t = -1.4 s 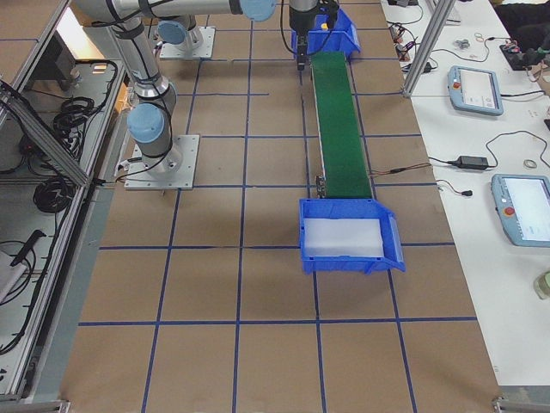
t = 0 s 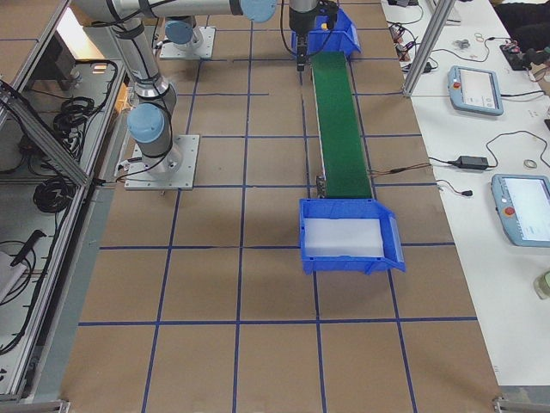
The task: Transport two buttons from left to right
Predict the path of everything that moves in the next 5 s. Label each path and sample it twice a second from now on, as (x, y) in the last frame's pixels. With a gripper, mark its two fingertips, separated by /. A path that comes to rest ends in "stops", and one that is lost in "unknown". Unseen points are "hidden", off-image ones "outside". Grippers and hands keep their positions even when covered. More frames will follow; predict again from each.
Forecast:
red push button: hidden hidden hidden hidden hidden (324, 27) (324, 27) (326, 36) (327, 48) stops
robot's left gripper: outside/(304, 0) (310, 8)/(310, 18) (309, 20)/(308, 30) (308, 24)/(308, 32) (309, 25)/(309, 29) (313, 8)/(313, 12) (327, 6)/(328, 11) (330, 27)/(331, 32) (328, 39)/(328, 45) (327, 41)/(328, 47) (329, 28)/(331, 39)

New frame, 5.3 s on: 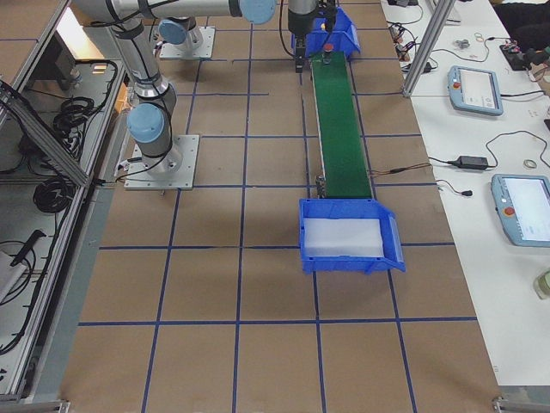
red push button: (327, 53) (328, 55) (328, 57) (329, 60) (329, 62) (329, 64) (329, 66) (330, 68) (330, 69) stops
robot's left gripper: (329, 13)/(330, 23) (319, 11)/(320, 20) (318, 15)/(319, 25) (322, 20)/(323, 29) (322, 24)/(323, 33) (324, 25)/(325, 30) (326, 12)/(327, 17) outside/(324, 0) (323, 8)/(324, 12) (325, 23)/(326, 28) (327, 34)/(329, 39)

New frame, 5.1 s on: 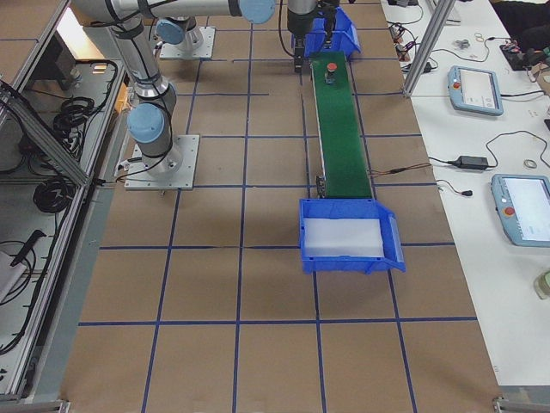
red push button: (331, 73) (331, 76) (331, 78) (332, 81) (332, 83) (333, 85) (333, 87) (333, 89) (333, 91) (333, 94) (334, 96)
yellow push button: (327, 40) (328, 43) (329, 47) (329, 50) (330, 52) (330, 54) (331, 56) (331, 58) (331, 60) stops
robot's left gripper: (328, 35)/(329, 40) (328, 39)/(330, 44) (329, 39)/(330, 45) (330, 30)/(333, 40) (315, 7)/(317, 18) outside/(290, 7) outside/(289, 3) outside outside stops

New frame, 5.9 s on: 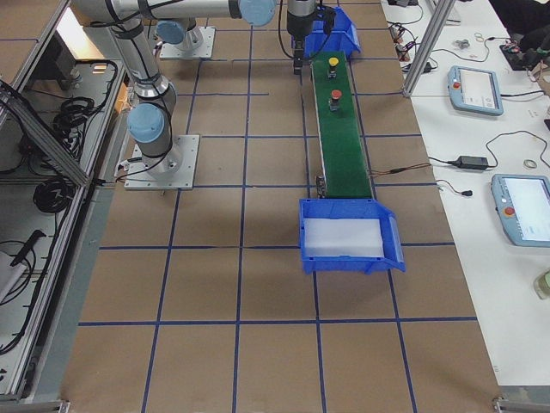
red push button: (335, 100) (335, 102) (336, 105) (336, 108) (337, 111) (337, 113) (338, 116) (338, 118) (338, 121) (339, 123) (339, 126)
yellow push button: (333, 67) (333, 69) (333, 72) (333, 74) (334, 76) (335, 79) (335, 81) (335, 83) (335, 85) (336, 88) (337, 90)
robot's right gripper: (297, 55)/(297, 73) (297, 56)/(297, 73) (296, 58)/(295, 76) (295, 58)/(295, 76) (297, 57)/(296, 76) (305, 59)/(304, 77) (304, 59)/(304, 77) (300, 60)/(299, 78) (301, 61)/(300, 79) (311, 77)/(311, 96) (331, 103)/(334, 124)

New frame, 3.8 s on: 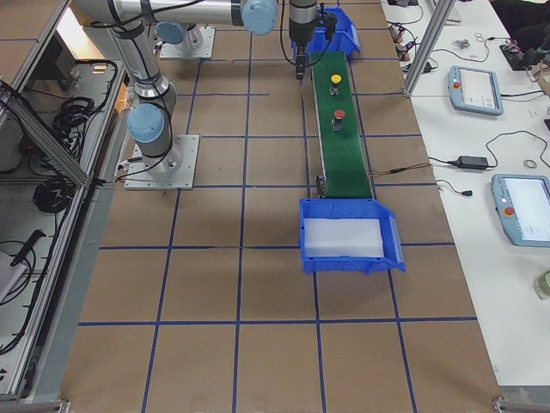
red push button: (338, 120) (338, 122) (339, 125) (339, 128) (339, 131) (339, 134) (339, 138) (340, 141) (341, 143) (344, 145) (347, 147)
robot's right gripper: (300, 60)/(300, 78) (305, 70)/(305, 88) (324, 94)/(326, 114) (346, 117)/(349, 137) (341, 126)/(346, 147) (340, 124)/(345, 145) (340, 124)/(345, 144) (341, 125)/(346, 145) (341, 127)/(345, 147) (343, 130)/(347, 149) (345, 136)/(348, 145)

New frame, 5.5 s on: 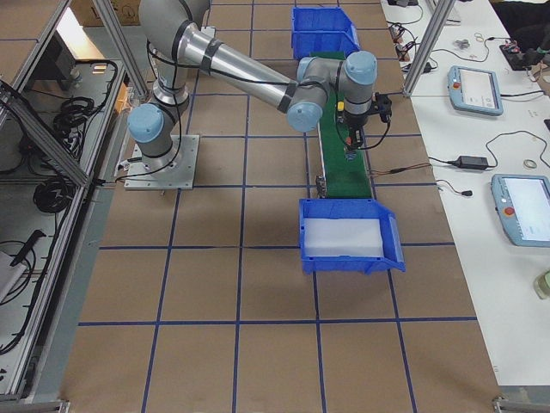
red push button: (350, 149) (345, 173) (339, 197) (334, 221) (330, 229) (326, 237) stops
yellow push button: (340, 112) (341, 114) (341, 116) (341, 119) (342, 122) (342, 125) (342, 128) (343, 132) (343, 135) (343, 137) (344, 139)
robot's right gripper: (353, 138)/(355, 147) (353, 164)/(354, 175) (344, 199)/(346, 211) (334, 221)/(335, 233) (329, 229)/(330, 240) (329, 224)/(331, 245) (329, 202)/(333, 229) (339, 149)/(348, 170) (344, 117)/(348, 137) (341, 125)/(346, 144) (341, 127)/(347, 146)

